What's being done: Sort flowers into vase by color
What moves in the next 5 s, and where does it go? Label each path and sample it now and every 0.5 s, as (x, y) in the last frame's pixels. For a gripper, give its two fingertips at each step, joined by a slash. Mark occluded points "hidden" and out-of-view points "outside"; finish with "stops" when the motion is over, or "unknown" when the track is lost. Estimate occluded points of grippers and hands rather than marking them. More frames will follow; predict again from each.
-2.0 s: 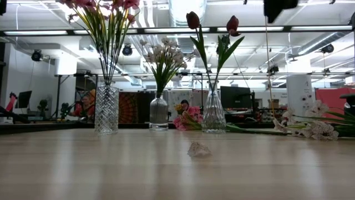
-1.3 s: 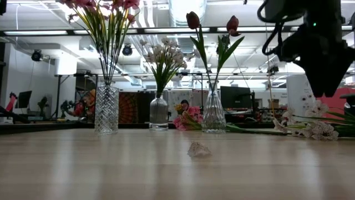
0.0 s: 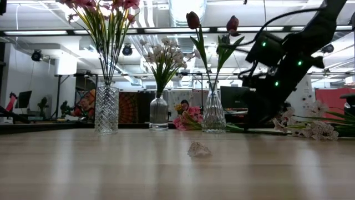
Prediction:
red tulip with green stem: (229, 127) (230, 127) (242, 126) (243, 126) (244, 126) (245, 126) (246, 126) (248, 111) (252, 76) (256, 40) (260, 7)
pink flower stem: (208, 123) (209, 123) (219, 122) (220, 123) (222, 124) (223, 124) (223, 124) (224, 125) (225, 125) stops
robot's right gripper: (247, 129)/(253, 128) (246, 136)/(249, 135) (262, 132)/(263, 132) (256, 121)/(257, 121) (255, 128)/(262, 128) (259, 122)/(266, 122) (262, 133)/(267, 133) (263, 124)/(263, 124) (264, 102)/(264, 102) (253, 48)/(253, 48) (241, 5)/(241, 5)

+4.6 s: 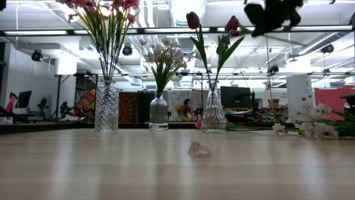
red tulip with green stem: (257, 33) (260, 6) (259, 4) (244, 3) (230, 8) (215, 14) (205, 17) (202, 19) (202, 23) (203, 24) (203, 26)
robot's right gripper: (252, 38)/(252, 38) outside outside outside outside outside (199, 7)/(199, 7) (197, 20)/(197, 20) (198, 26)/(199, 26) stops

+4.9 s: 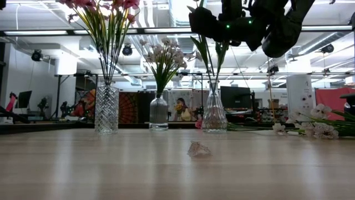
red tulip with green stem: (203, 26) (203, 26) (203, 26) (203, 27) (202, 38) (209, 92) (211, 89) (213, 87) (215, 84) (215, 84) (214, 79)
robot's right gripper: (199, 28)/(200, 28) (199, 29)/(199, 29) (199, 29)/(199, 29) (199, 30)/(199, 30) (198, 30)/(200, 31) (197, 31)/(199, 31) (199, 3)/(202, 4) outside (216, 32)/(220, 31) (216, 32)/(218, 31) (217, 31)/(217, 31)

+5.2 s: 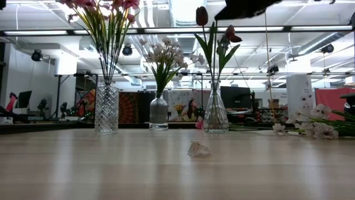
red tulip with green stem: (214, 75) (207, 39) (183, 14) (163, 6) (159, 7) (155, 8) (148, 12) (142, 11) (134, 6) (145, 1) (148, 1)
robot's right gripper: (215, 20)/(215, 20) outside outside outside outside outside outside outside outside outside outside

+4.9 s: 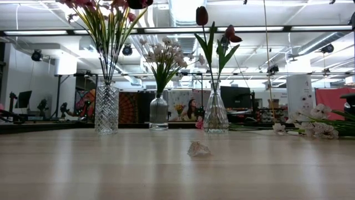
red tulip with green stem: (148, 1) hidden hidden (234, 1) (230, 4) (228, 7) (223, 11) (223, 14) (223, 18) (217, 22) (213, 25)
robot's right gripper: outside outside outside outside outside (225, 0)/(225, 0) (217, 18)/(218, 18) (217, 29)/(217, 29) (217, 31)/(217, 31) (214, 31)/(214, 31) (208, 35)/(208, 35)

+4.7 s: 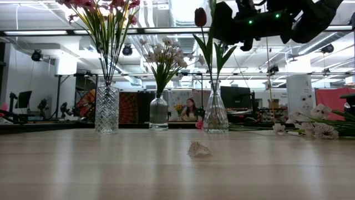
red tulip with green stem: (213, 23) (212, 27) (210, 39) (208, 52) (207, 62) stops
robot's right gripper: (208, 34)/(208, 34) (208, 35)/(208, 35) (207, 40)/(207, 40) (206, 40)/(208, 41) (205, 37)/(210, 40) (212, 26)/(216, 29) (243, 45)/(246, 48) (258, 76)/(264, 78) (252, 104)/(261, 104) (247, 125)/(255, 123) (251, 133)/(256, 131)

